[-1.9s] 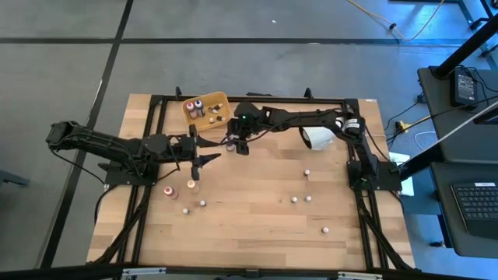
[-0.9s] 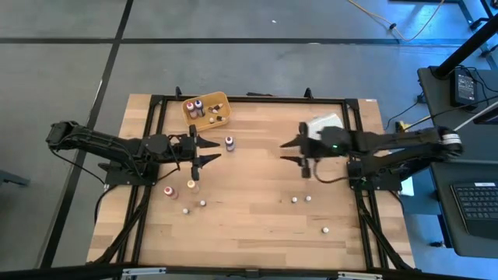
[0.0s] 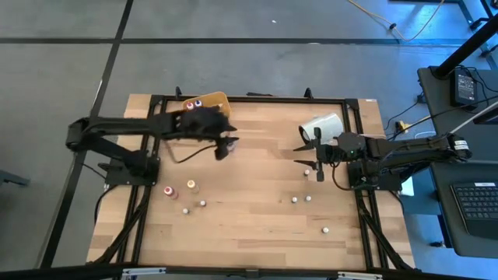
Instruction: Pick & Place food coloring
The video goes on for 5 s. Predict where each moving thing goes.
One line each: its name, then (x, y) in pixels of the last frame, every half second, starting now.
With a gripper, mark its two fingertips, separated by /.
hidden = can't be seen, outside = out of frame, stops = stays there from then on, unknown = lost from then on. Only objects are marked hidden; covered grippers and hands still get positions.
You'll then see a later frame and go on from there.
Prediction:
purple food coloring bottle: (230, 144) (230, 144) (230, 144) hidden hidden hidden hidden hidden hidden (197, 111) (197, 111)
robot's left gripper: (236, 130)/(239, 138) (248, 121)/(252, 129) (235, 124)/(241, 133) (230, 130)/(236, 138) (228, 135)/(234, 143) (225, 137)/(231, 145) (227, 139)/(230, 143) (226, 131)/(230, 134) (211, 103)/(215, 106) (206, 101)/(211, 103) (205, 102)/(211, 105)

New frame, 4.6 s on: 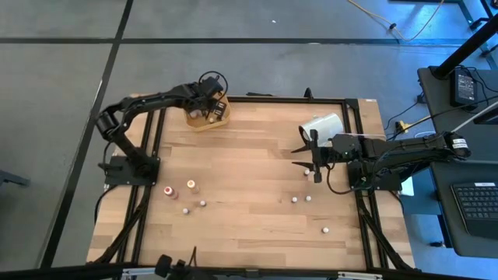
robot's left gripper: (206, 102)/(211, 104) (205, 102)/(211, 105) (205, 102)/(211, 105) (205, 102)/(211, 105) (203, 102)/(212, 105) (206, 100)/(214, 105) (213, 108)/(220, 114) (205, 116)/(212, 122) (203, 113)/(209, 119) stops
robot's right gripper: (292, 162)/(291, 153) (292, 162)/(291, 153) (292, 162)/(291, 153) (292, 162)/(291, 153) (292, 162)/(291, 153) (292, 162)/(291, 153) (292, 163)/(292, 153) (294, 156)/(294, 146) (293, 149)/(294, 140) (294, 138)/(296, 129) (296, 126)/(299, 118)

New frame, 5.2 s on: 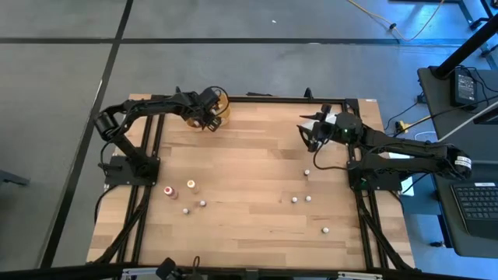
purple food coloring bottle: hidden hidden hidden hidden hidden hidden hidden hidden (235, 138) (239, 142) (243, 147)
robot's left gripper: (204, 114)/(209, 118) (202, 113)/(210, 119) (200, 112)/(209, 118) (199, 115)/(207, 122) (200, 116)/(206, 121) (200, 116)/(205, 120) (204, 106)/(208, 110) (221, 111)/(220, 117) (234, 131)/(230, 136) (240, 142)/(236, 146) (241, 143)/(236, 148)

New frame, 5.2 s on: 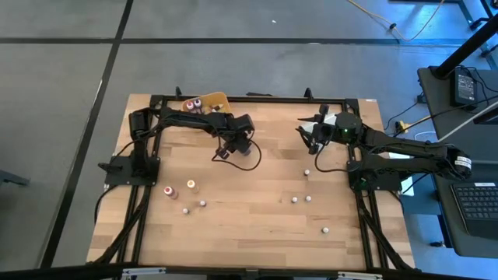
robot's left gripper: (243, 142)/(238, 148) (243, 142)/(239, 148) (242, 141)/(240, 148) (242, 140)/(240, 149) (249, 137)/(246, 146) (250, 134)/(248, 143) (240, 137)/(242, 145) (236, 141)/(238, 149) (240, 144)/(243, 153) stops

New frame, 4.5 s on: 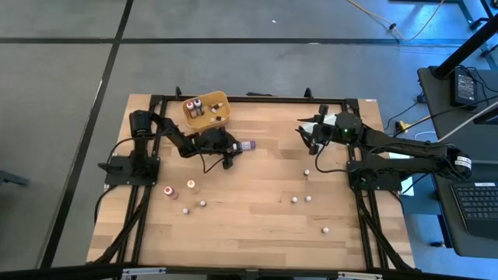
purple food coloring bottle: (246, 145) (246, 146) (245, 139) (234, 126) (214, 111) hidden hidden hidden hidden hidden hidden
robot's left gripper: (240, 144)/(243, 153) (240, 144)/(242, 152) (240, 142)/(242, 148) (226, 125)/(228, 131) (197, 109)/(200, 115) (185, 114)/(187, 121) (186, 108)/(185, 114) (192, 110)/(191, 117) stops

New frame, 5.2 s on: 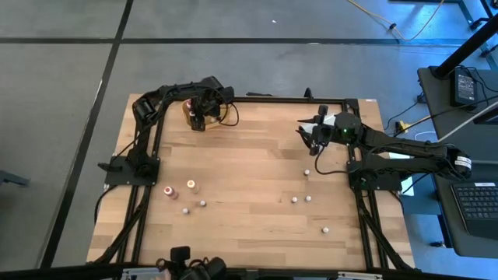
robot's left gripper: (191, 112)/(190, 121) (186, 108)/(185, 118) (211, 112)/(213, 121) (237, 114)/(237, 124) stops
robot's right gripper: (296, 130)/(298, 121) (296, 130)/(298, 121) (296, 130)/(298, 121) (294, 138)/(294, 128) (294, 134)/(296, 123) (295, 168)/(294, 153) (301, 174)/(305, 162) (302, 178)/(307, 166) (304, 176)/(306, 169) stops

